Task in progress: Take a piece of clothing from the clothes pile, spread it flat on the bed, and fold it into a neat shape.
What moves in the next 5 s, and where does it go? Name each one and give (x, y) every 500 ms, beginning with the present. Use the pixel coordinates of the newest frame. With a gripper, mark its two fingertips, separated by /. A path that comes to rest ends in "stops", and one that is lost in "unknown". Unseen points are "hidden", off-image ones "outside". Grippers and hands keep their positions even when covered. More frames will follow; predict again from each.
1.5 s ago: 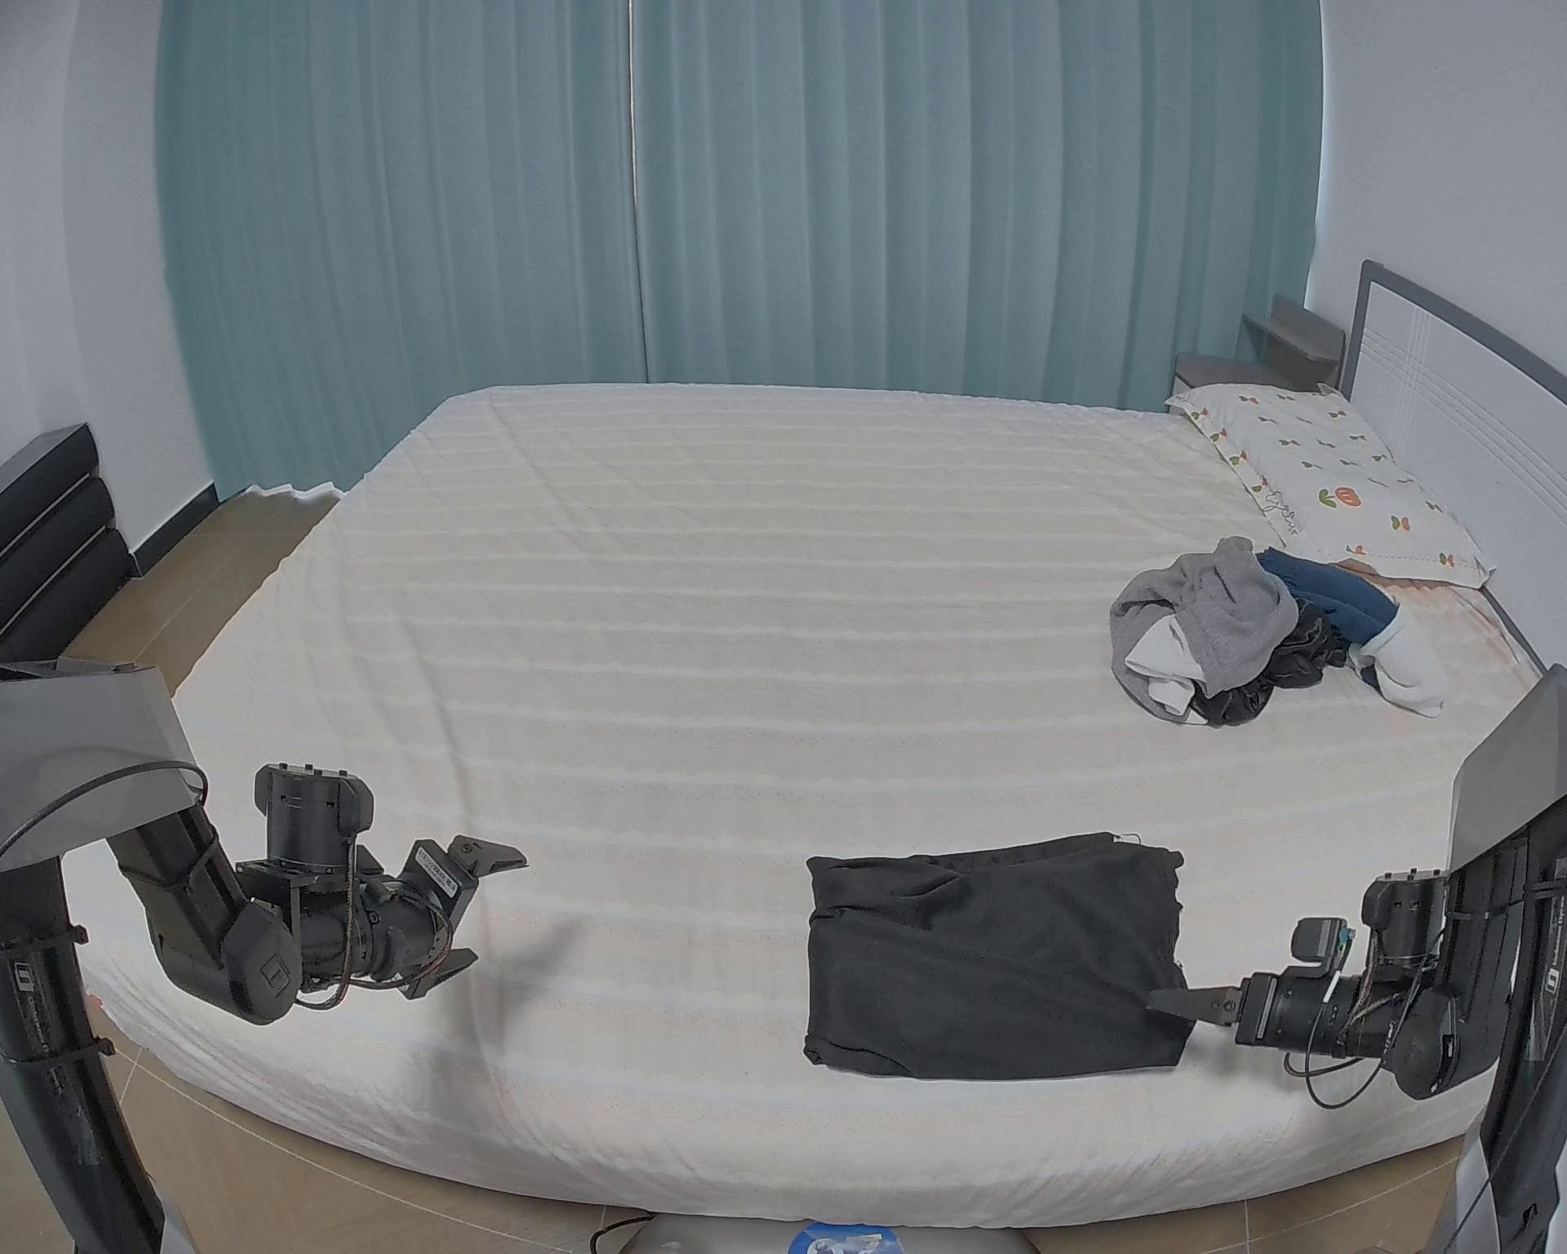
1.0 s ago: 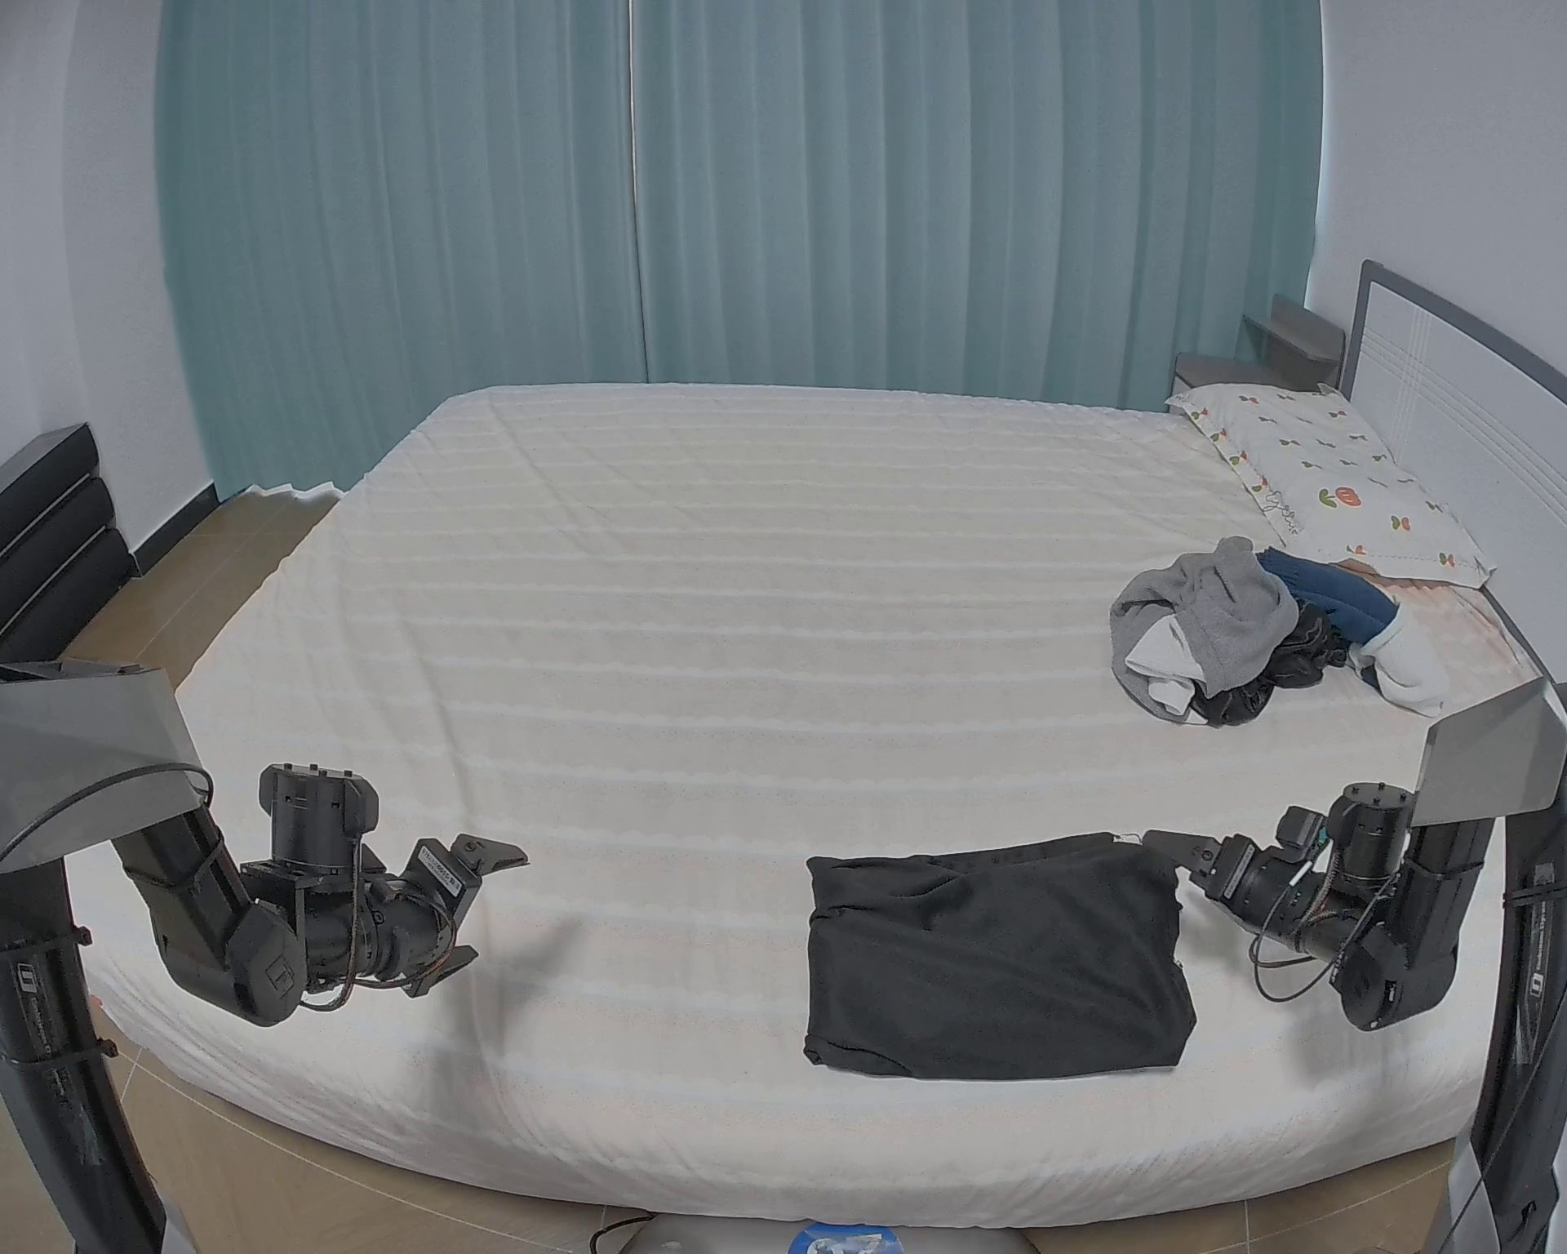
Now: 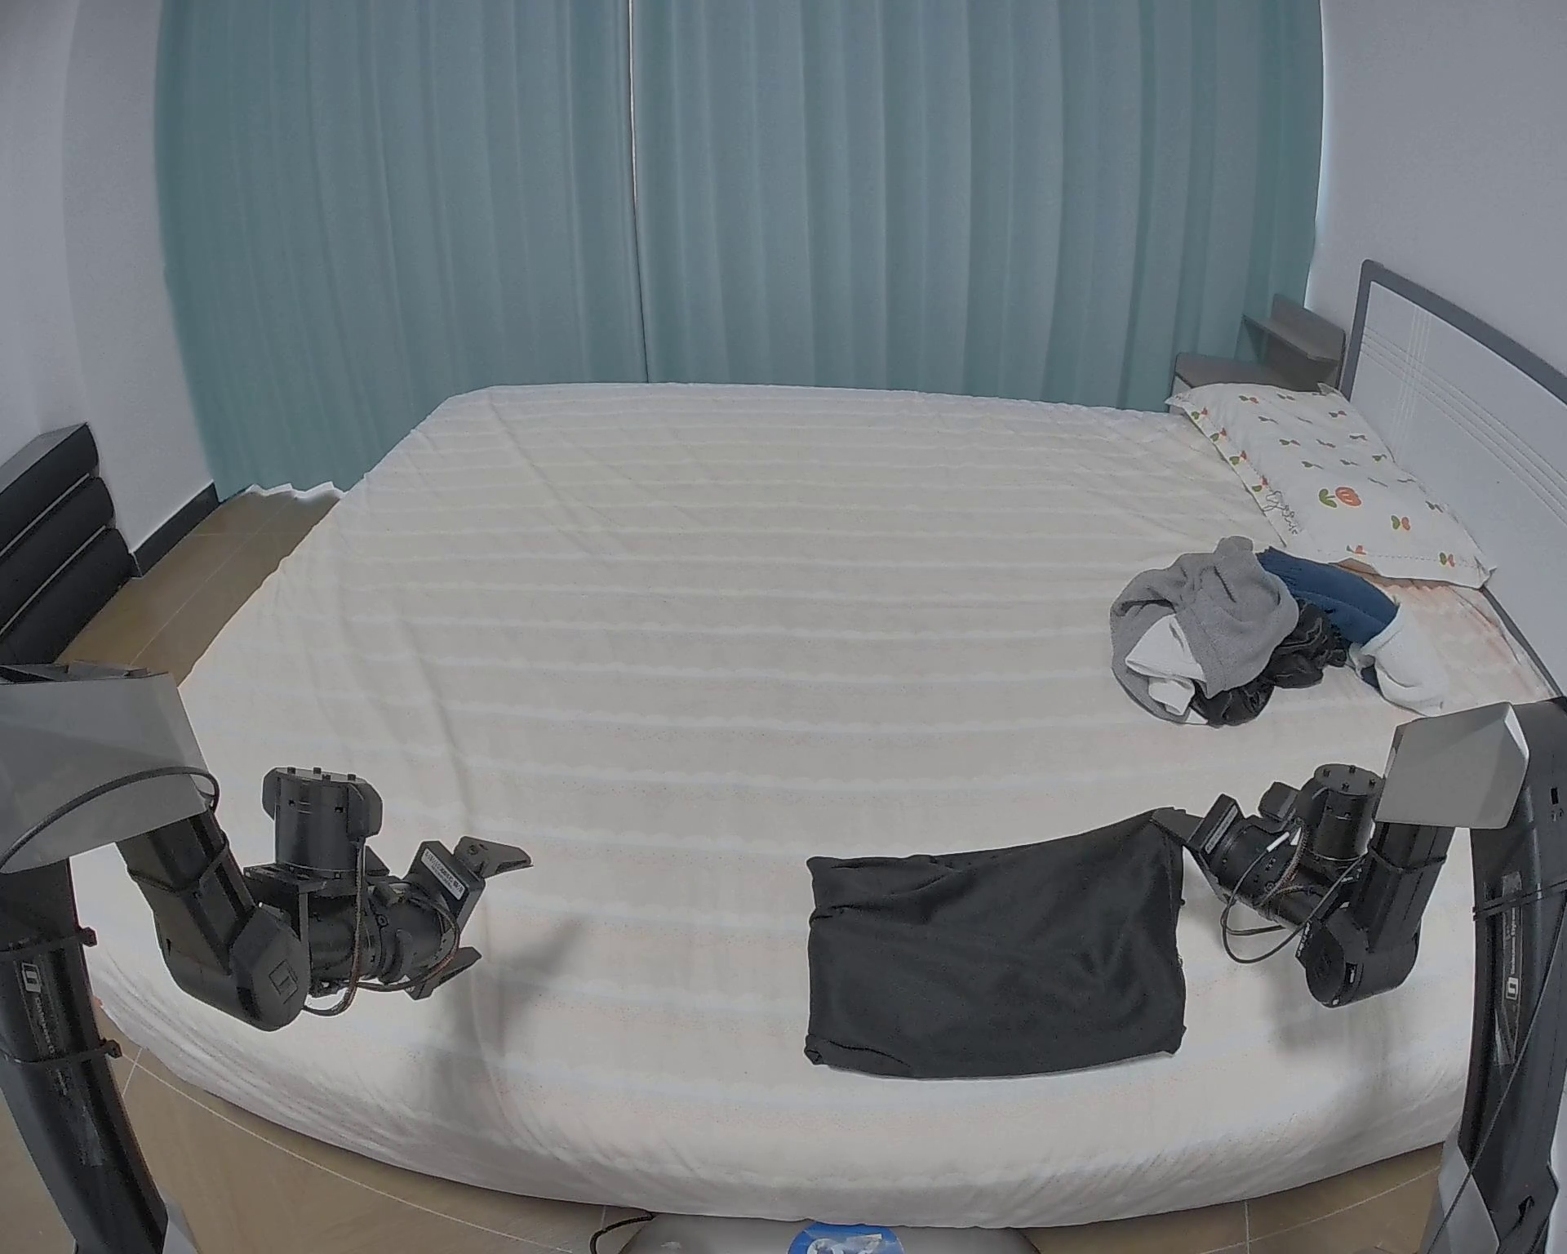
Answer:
black folded garment: (1001, 953) (1004, 953) (1006, 953) (1008, 953) (1009, 954) (1011, 955) (1011, 955) (1007, 934) (1002, 907) (953, 917) (893, 936)
robot's left gripper: (478, 948)/(526, 858) (477, 948)/(525, 858) (477, 948)/(525, 858) (477, 949)/(525, 858) (476, 949)/(525, 858) (476, 949)/(525, 859) (477, 948)/(525, 857) (476, 940)/(525, 849) (497, 926)/(546, 835) stops
robot's right gripper: (1165, 805)/(1167, 808) (1176, 806)/(1178, 809) (1163, 791)/(1195, 845) (1172, 905)/(1213, 941) (1175, 999)/(1193, 1003) (1202, 1027)/(1205, 1027) (1184, 982)/(1234, 999) (1209, 848)/(1229, 915) stops

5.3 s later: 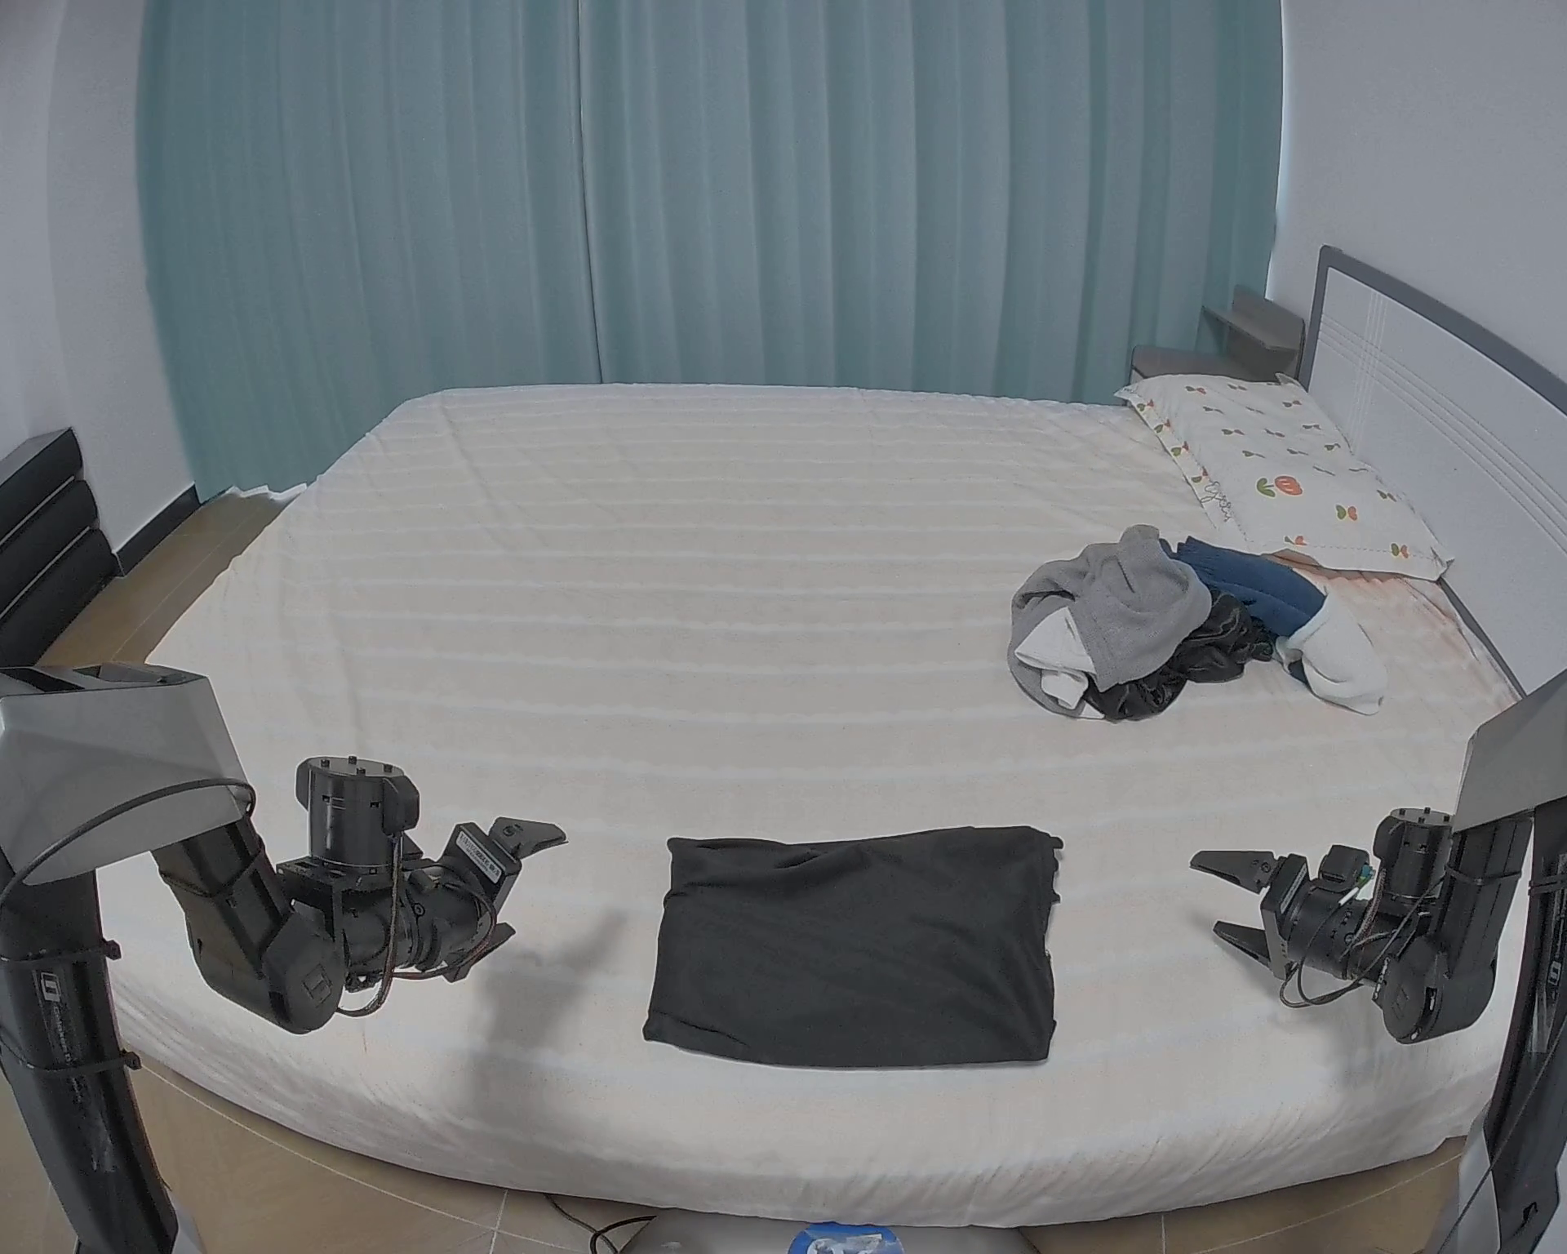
robot's left gripper: (508, 923)/(557, 833) (548, 910)/(616, 834) (636, 878)/(722, 832) (667, 884)/(749, 844) (694, 862)/(701, 859) (691, 859)/(698, 855) (650, 888)/(732, 836) (629, 967)/(717, 936) (631, 1022)/(726, 1014) (682, 1038)/(699, 1037) (684, 1039)/(691, 1039)
robot's right gripper: (1199, 852)/(1220, 917) (1150, 903)/(1189, 953) (1064, 952)/(1124, 988) (1020, 1003)/(1096, 1021) (994, 1019)/(1060, 1025) (1049, 1047)/(1053, 1047) (1018, 1020)/(1088, 1026) (1052, 852)/(1114, 893) (1005, 820)/(1066, 862) (1001, 818)/(1062, 860) (997, 832)/(1050, 868)

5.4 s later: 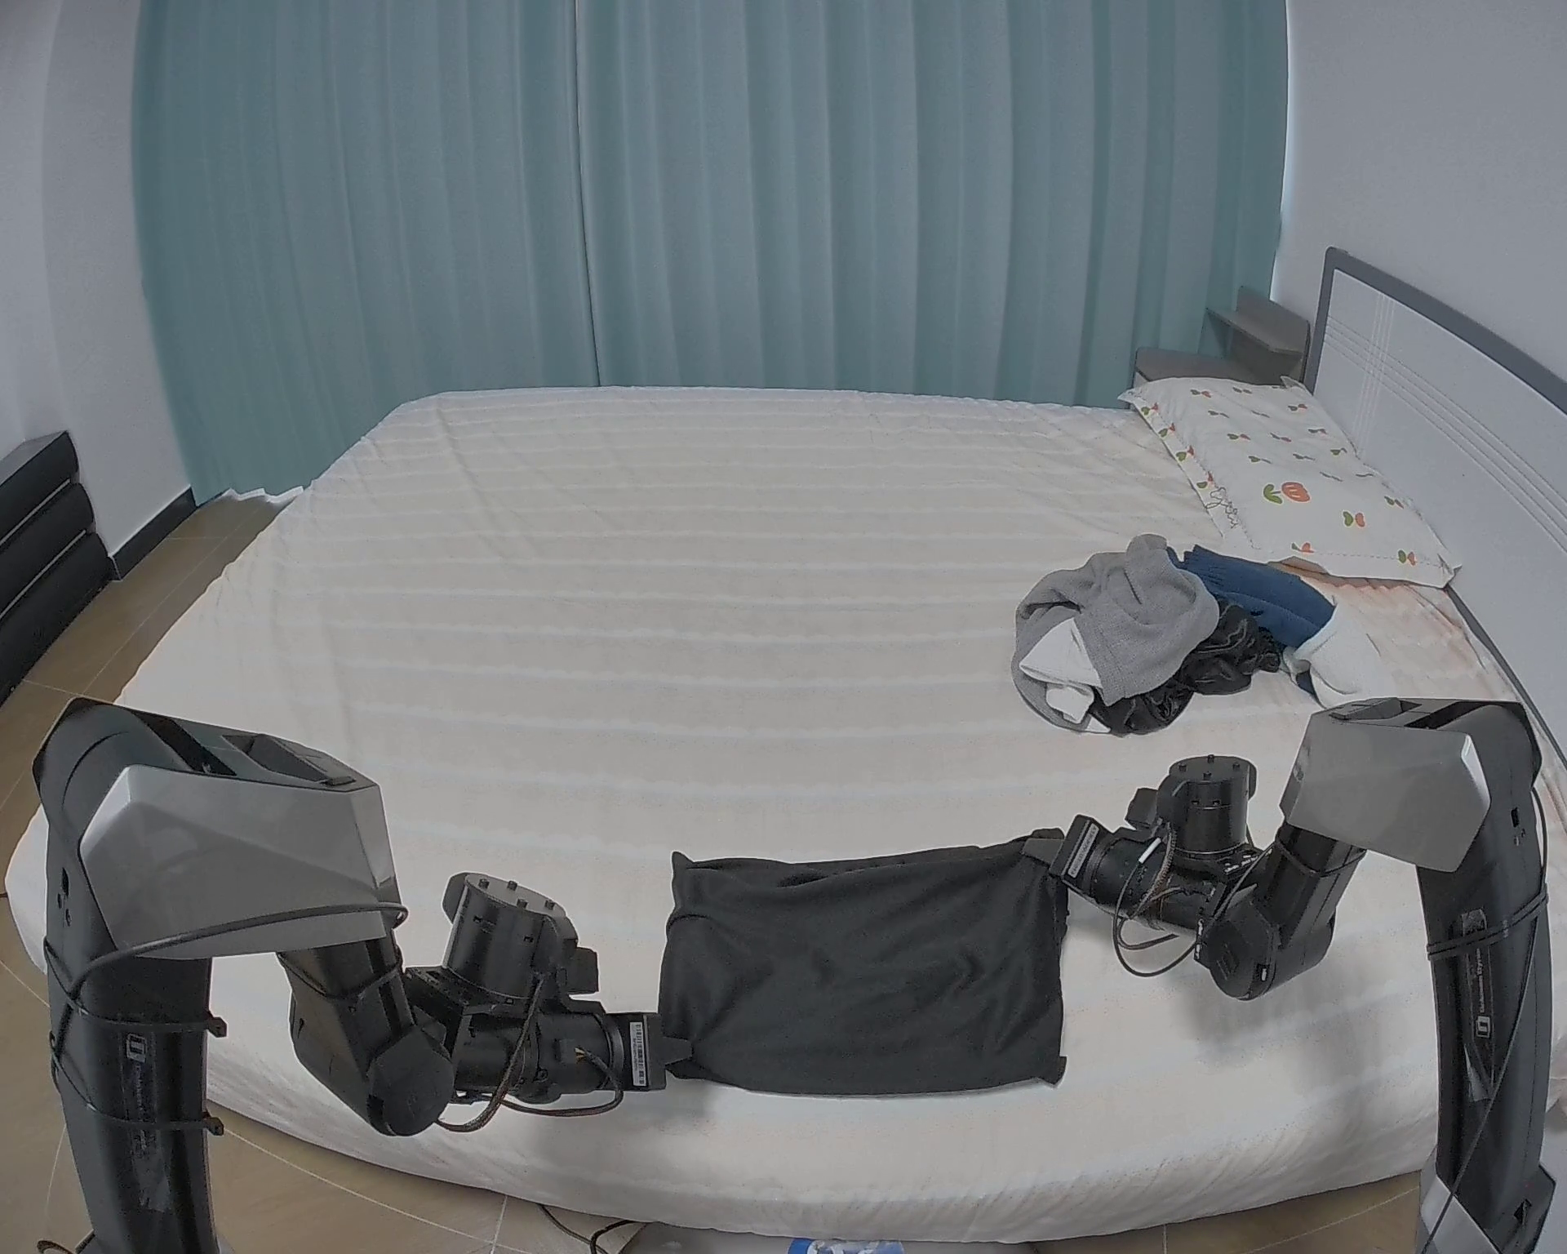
black folded garment: (867, 970) (864, 968) (864, 970) (864, 970) (864, 970) (859, 968) (853, 965) (852, 965) (852, 965) (851, 947) (849, 928)
robot's left gripper: (681, 1045)/(688, 1045) (668, 1064)/(675, 1064) (630, 1053)/(719, 1053) (647, 955)/(742, 924) (668, 889)/(746, 858) (689, 845)/(694, 842) (671, 826)/(675, 823) (662, 829)/(667, 825) (618, 872)/(696, 813) (627, 900)/(709, 839) (642, 908)/(730, 866)
robot's right gripper: (1034, 834)/(1038, 836) (1044, 822)/(1047, 825) (1023, 804)/(1073, 843) (1063, 779)/(1111, 838) (1054, 806)/(1102, 864) (1053, 808)/(1101, 865) (1053, 811)/(1102, 868) (1053, 812)/(1101, 869) (1066, 801)/(1113, 860) (1109, 825)/(1150, 890) (1114, 869)/(1150, 935)

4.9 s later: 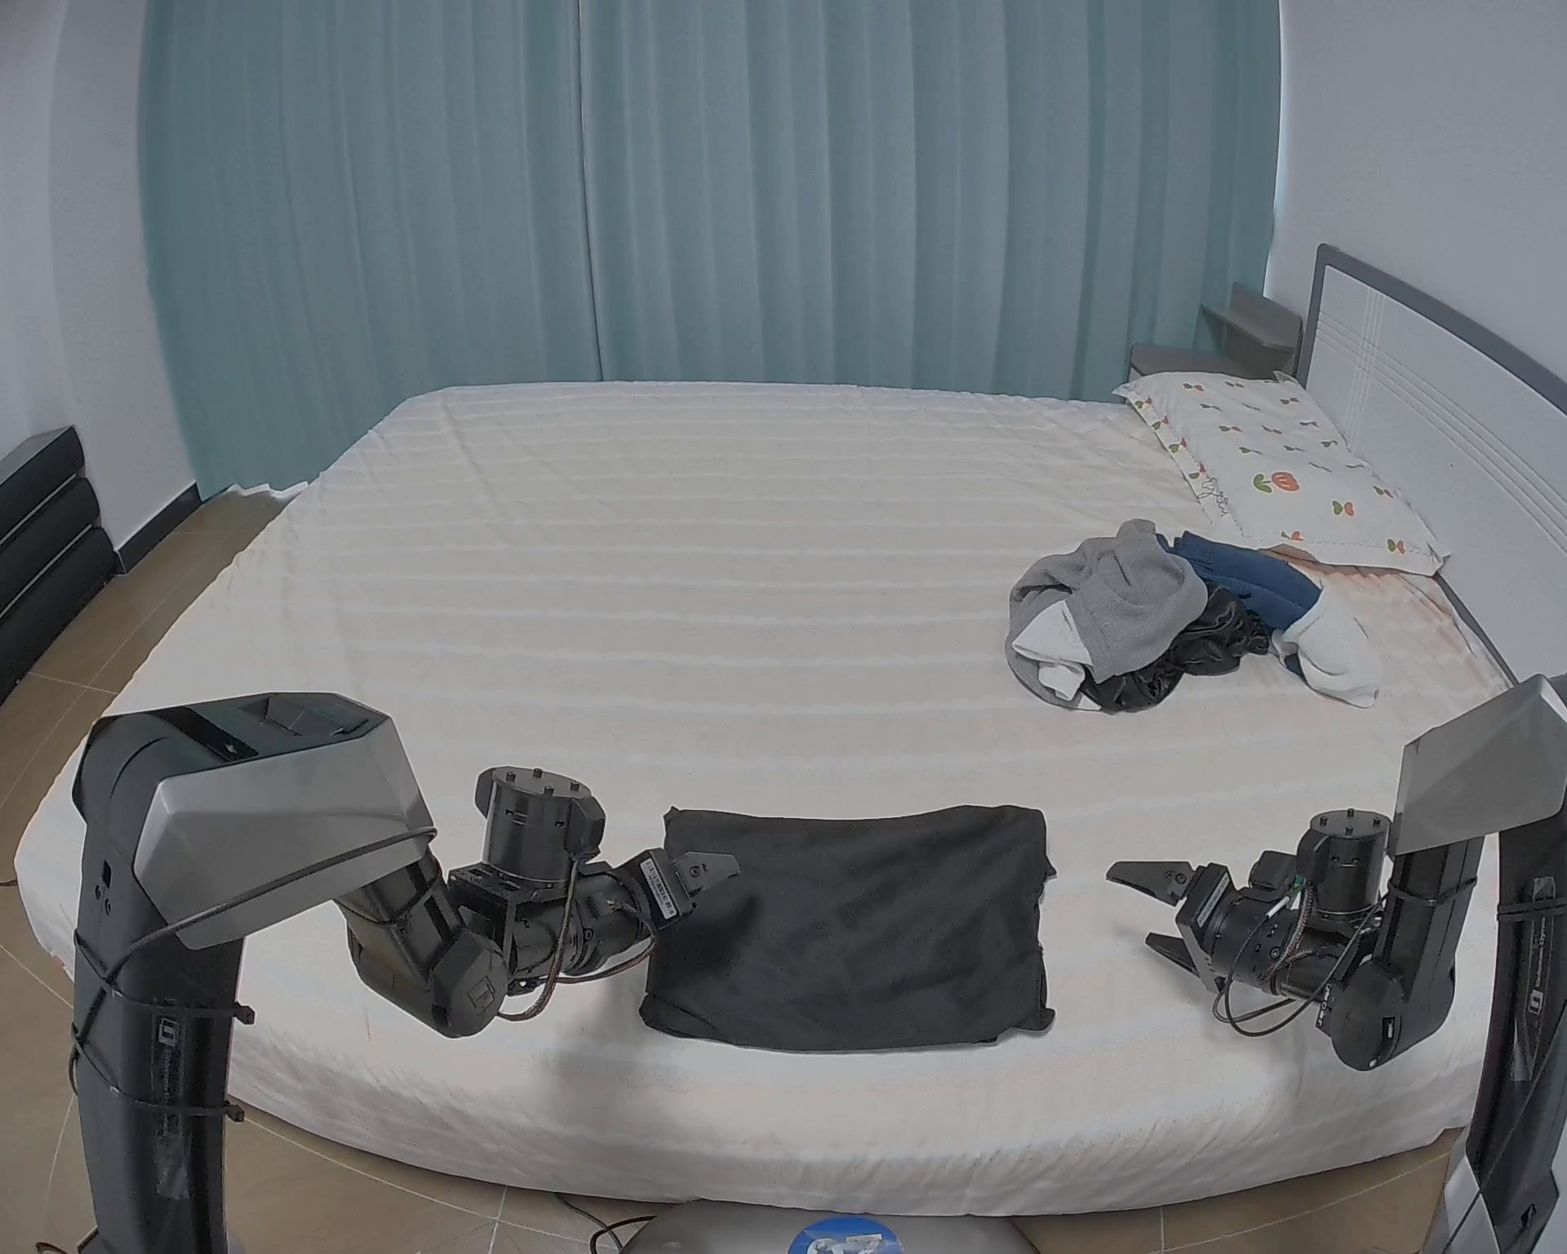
black folded garment: (850, 928) (848, 927) (847, 926) (842, 925) (834, 924) (828, 925) (824, 928) (822, 933) (819, 939) (818, 948) (818, 955)
robot's left gripper: (645, 910)/(730, 862) (652, 905)/(738, 864) (678, 888)/(684, 886) (663, 888)/(668, 886) (651, 888)/(656, 885) (637, 884)/(643, 881) (631, 885)/(636, 882) (624, 887)/(630, 884) (619, 905)/(625, 902) (621, 909)/(627, 906) (557, 915)/(644, 865)
robot's right gripper: (1117, 860)/(1153, 926) (1105, 883)/(1143, 948) stops

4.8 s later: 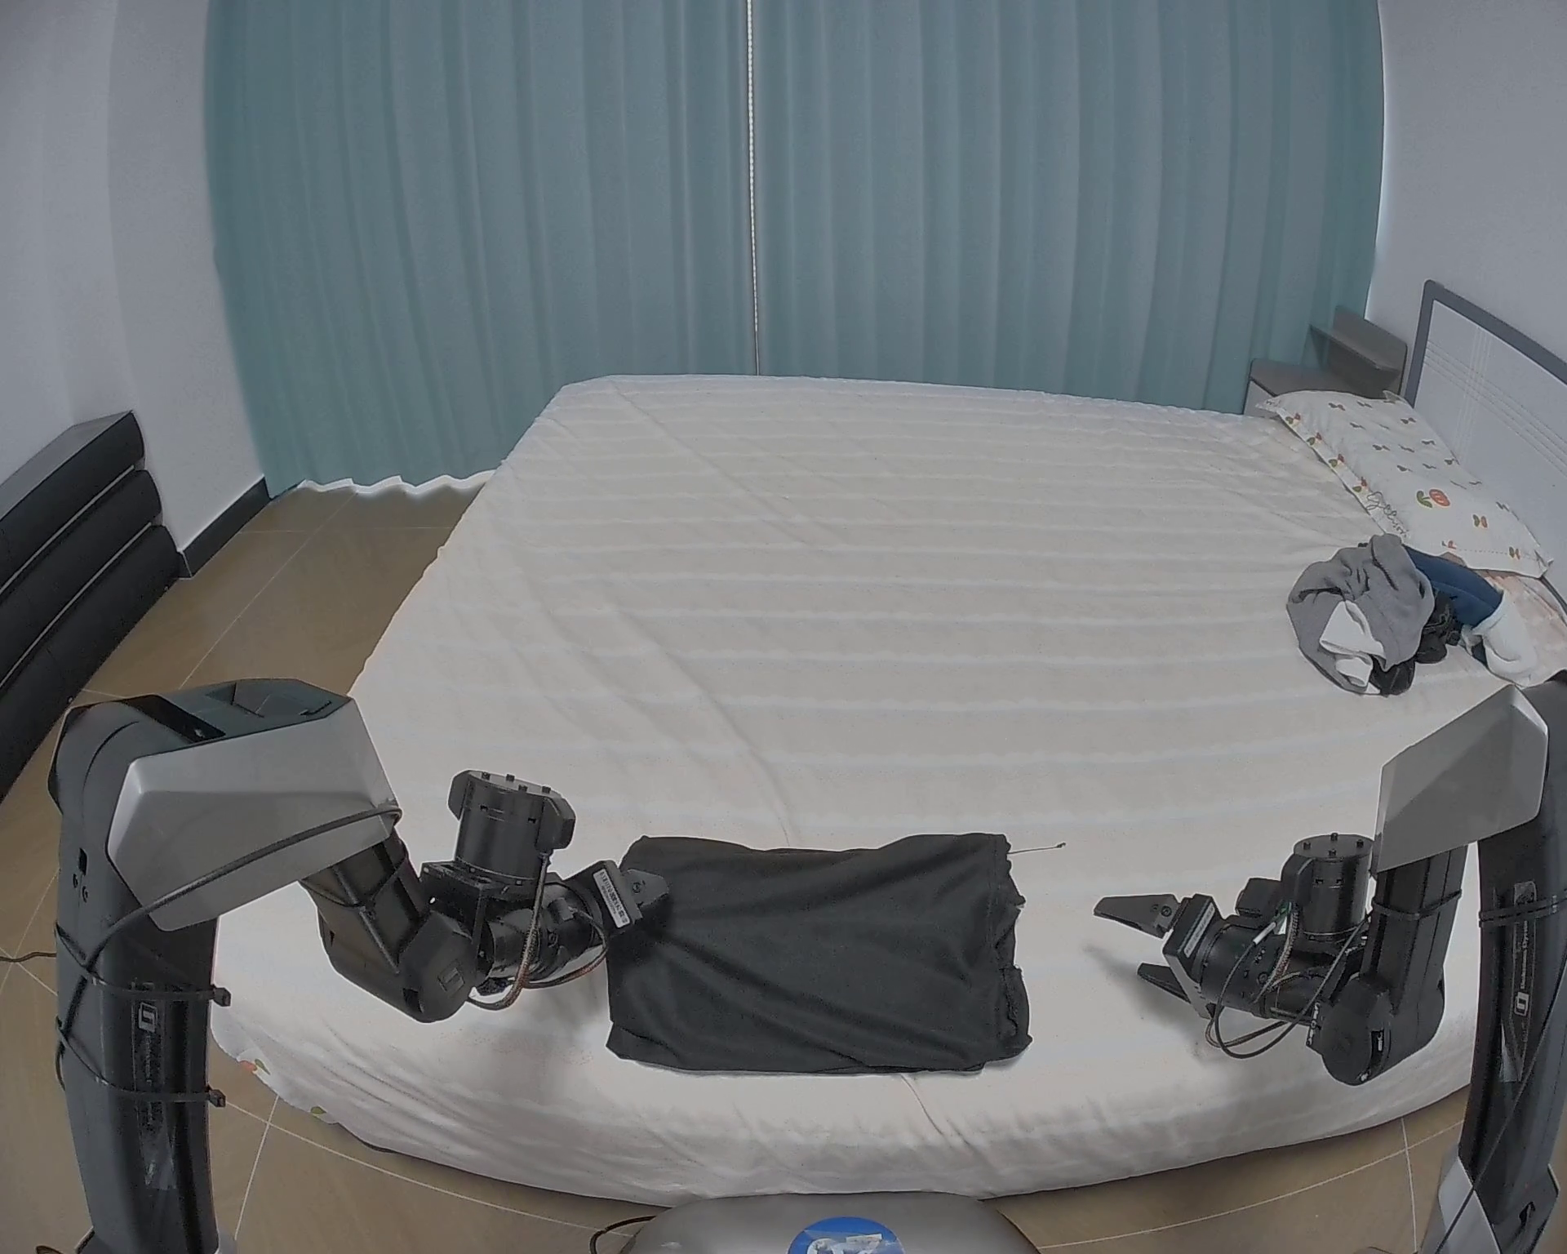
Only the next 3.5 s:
robot's left gripper: (584, 925)/(660, 886) (519, 853)/(592, 786) (372, 696)/(454, 624) (163, 640)/(249, 583) (74, 802)/(155, 804) (96, 1029)/(216, 1129) (93, 1048)/(213, 1129) (89, 1049)/(203, 1120)
robot's right gripper: (1104, 896)/(1144, 957) (1133, 860)/(1179, 921) (1211, 753)/(1281, 791) (1369, 714)/(1445, 723) (1469, 900)/(1541, 865) (1469, 1062)/(1553, 1001) (1474, 1053)/(1563, 981) (1456, 1071)/(1542, 1010)

